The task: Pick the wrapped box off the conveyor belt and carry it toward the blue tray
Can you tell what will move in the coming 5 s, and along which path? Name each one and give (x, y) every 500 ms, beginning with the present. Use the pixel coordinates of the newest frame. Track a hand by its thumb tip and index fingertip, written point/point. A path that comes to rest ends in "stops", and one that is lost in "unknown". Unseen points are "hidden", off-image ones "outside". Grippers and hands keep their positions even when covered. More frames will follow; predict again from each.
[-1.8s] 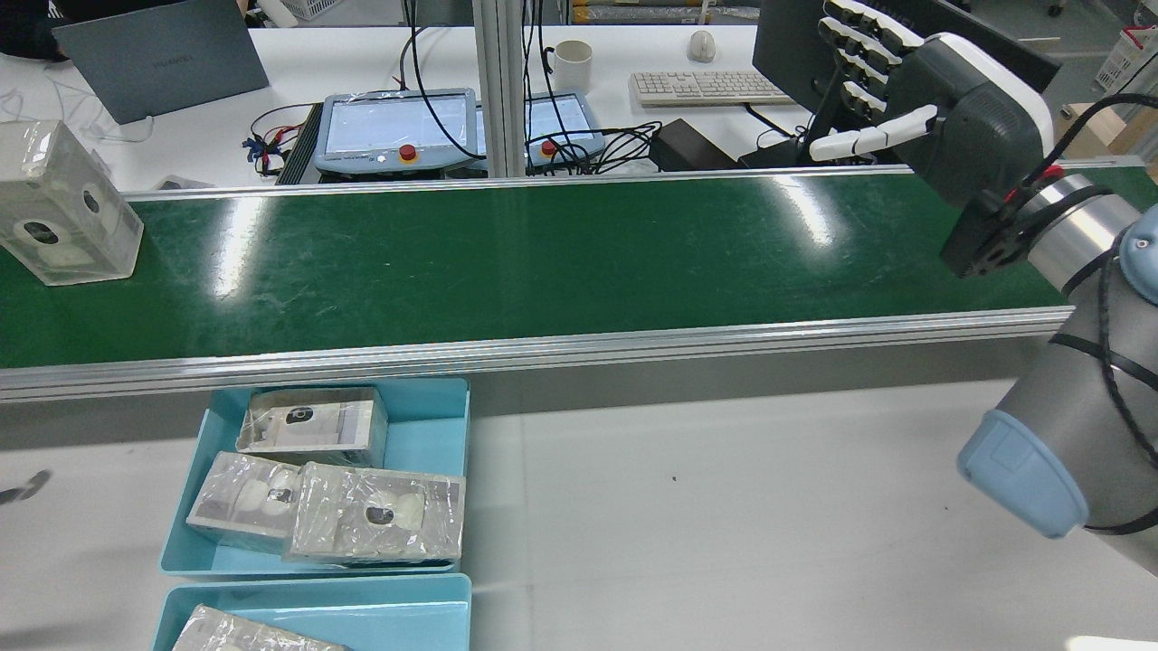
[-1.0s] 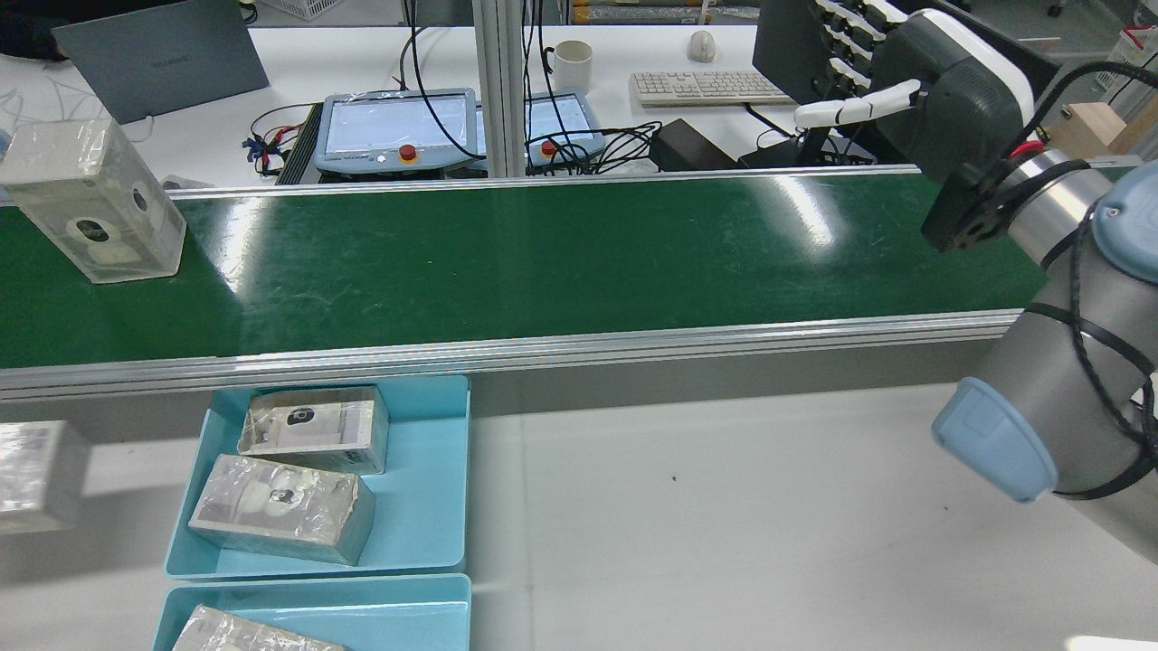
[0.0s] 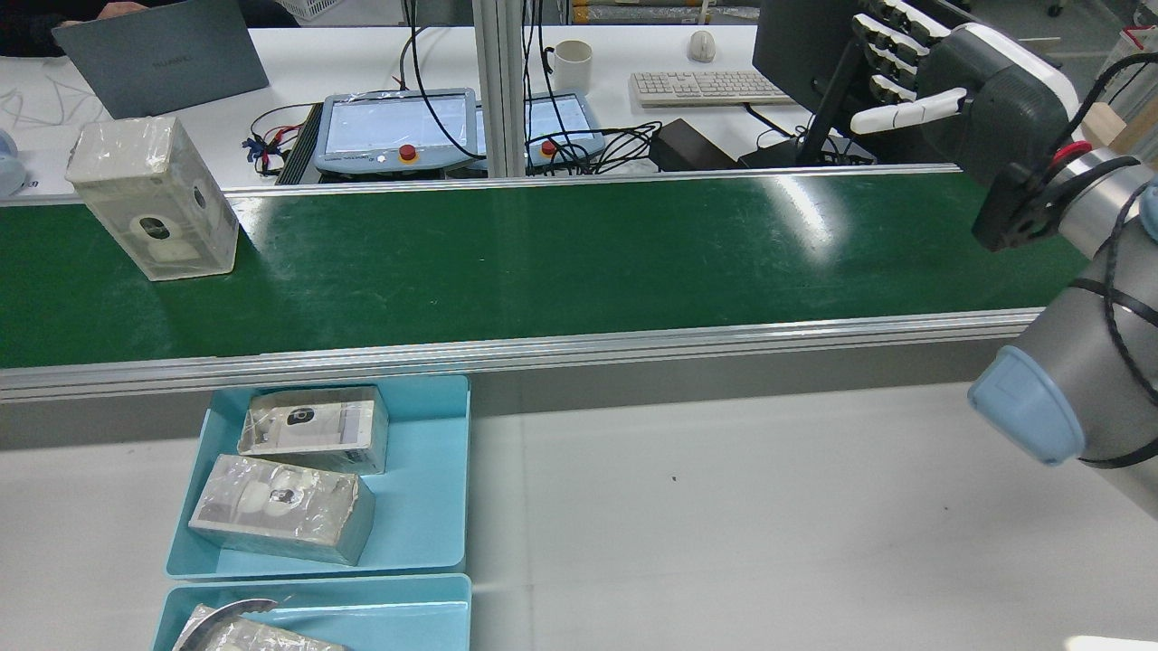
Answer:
plastic-wrapped white box: (154, 197) (183, 196) (212, 195) (241, 193) (270, 193) (298, 192) (327, 191) (356, 190) (384, 189) (411, 188) (440, 188)
shiny plastic-wrapped box: (282, 510) (282, 510) (282, 510) (282, 510) (282, 510) (283, 510) (317, 514) (349, 517) (349, 517) (357, 512) (378, 505)

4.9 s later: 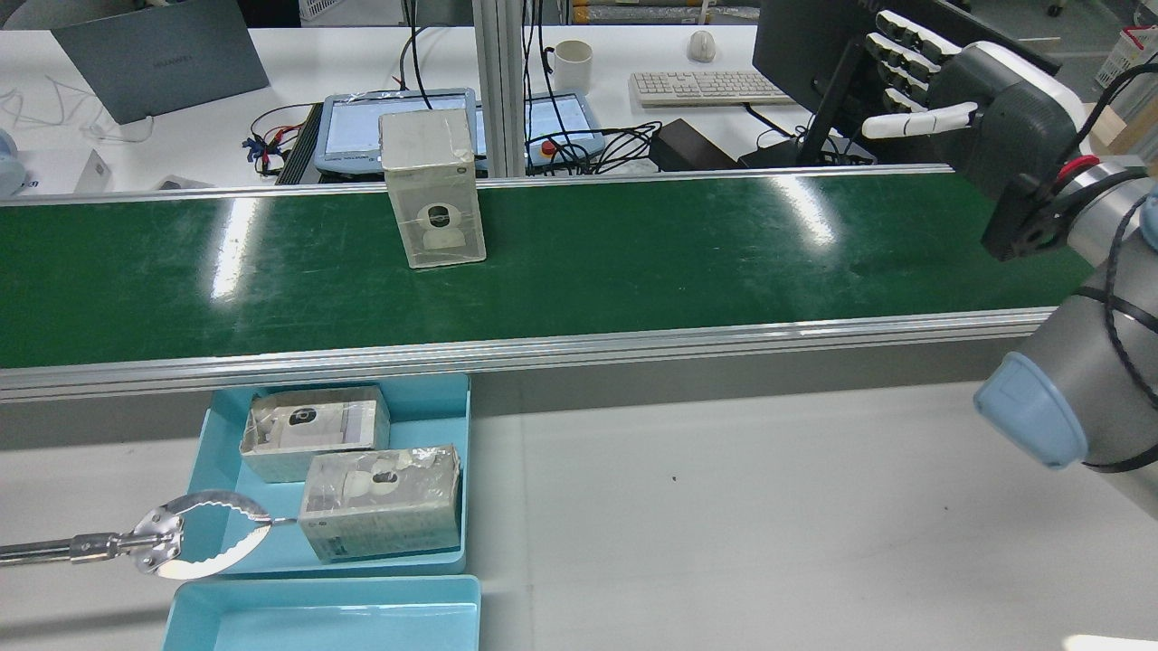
plastic-wrapped white box: (432, 188) (461, 187) (489, 186) (518, 185) (539, 184) (563, 184) (589, 183) (619, 181) (645, 180) (672, 178) (701, 178)
shiny plastic-wrapped box: (380, 503) (372, 511) (366, 512) (346, 495) (63, 458) hidden hidden hidden hidden hidden hidden
five-fingered robot hand: (863, 127)/(879, 14) (864, 132)/(878, 20) (859, 134)/(861, 33) (834, 131)/(829, 41) (812, 145)/(810, 57) (804, 156)/(800, 70) (798, 163)/(793, 80) (783, 174)/(780, 91) (772, 184)/(770, 101) (764, 189)/(762, 107) (757, 194)/(755, 112)

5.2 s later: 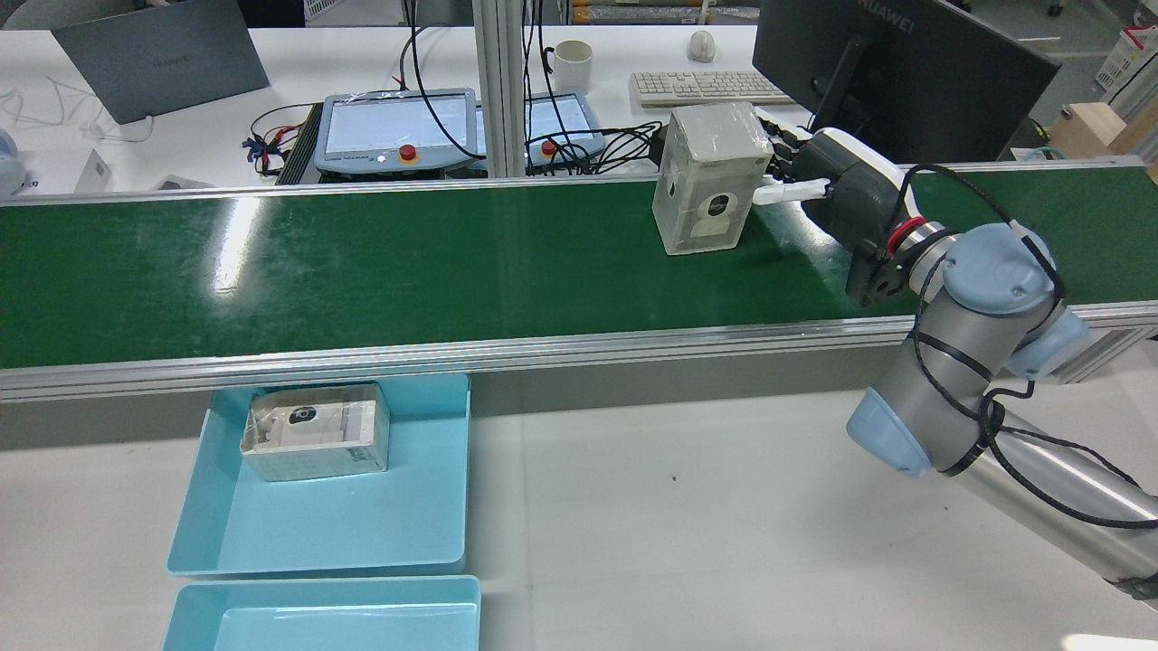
plastic-wrapped white box: (711, 177) (720, 177) (752, 176) (771, 183) (777, 181) (759, 143) (664, 206) (556, 291) (447, 376) (420, 389) (405, 404)
five-fingered robot hand: (755, 195)/(753, 114) (755, 195)/(753, 114) (753, 192)/(754, 115) (757, 175)/(763, 119) (761, 161)/(770, 116) (748, 117)/(759, 71) (646, 195)/(663, 122) (527, 299)/(550, 196) (407, 404)/(437, 269) (381, 448)/(410, 291) (366, 486)/(373, 318)

